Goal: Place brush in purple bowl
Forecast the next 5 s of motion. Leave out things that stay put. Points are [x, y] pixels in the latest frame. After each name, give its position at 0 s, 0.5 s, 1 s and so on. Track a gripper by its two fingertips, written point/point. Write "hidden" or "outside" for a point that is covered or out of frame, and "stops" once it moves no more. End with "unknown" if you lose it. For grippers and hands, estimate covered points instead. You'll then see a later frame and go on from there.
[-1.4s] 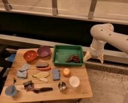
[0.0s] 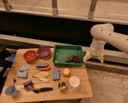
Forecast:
robot's right gripper: [86, 61]/[103, 62] [86, 61]/[102, 62] [85, 61]/[101, 62] [79, 59]/[94, 57] [63, 58]/[77, 53] [58, 59]/[71, 54] [54, 63]/[67, 57] [45, 69]/[58, 62] [39, 71]/[52, 63] [37, 73]/[49, 64] [30, 78]/[42, 67]

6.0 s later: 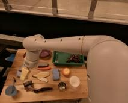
robot's right gripper: [24, 80]/[36, 69] [24, 80]/[35, 69] [23, 80]/[35, 69] [22, 82]/[34, 71] [24, 83]/[35, 72] [27, 83]/[38, 72] [26, 85]/[37, 74] [27, 90]/[38, 79] [26, 92]/[38, 82] [24, 95]/[36, 84] [28, 93]/[35, 86]

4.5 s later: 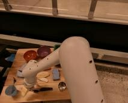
black-handled brush: [37, 88] [37, 88] [36, 89] [40, 83] [45, 74] [50, 65] [52, 60] [51, 57] [50, 54] [50, 52] [50, 51]
robot's right gripper: [24, 95]/[36, 84] [28, 93]/[35, 86] [32, 89]/[33, 88] [34, 85]/[35, 85] [40, 74]/[41, 74] [47, 63]/[47, 62] [48, 60]/[49, 59] [48, 58]/[49, 57] [47, 53]/[48, 53] [46, 53]/[47, 52] [46, 51]/[47, 50]

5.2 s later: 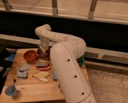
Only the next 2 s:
black-handled brush: [50, 51] [48, 51] stops
robot's right gripper: [46, 51]/[46, 50] [43, 53]/[46, 49] [41, 55]/[47, 48] [42, 52]/[49, 46] [46, 49]/[53, 42]

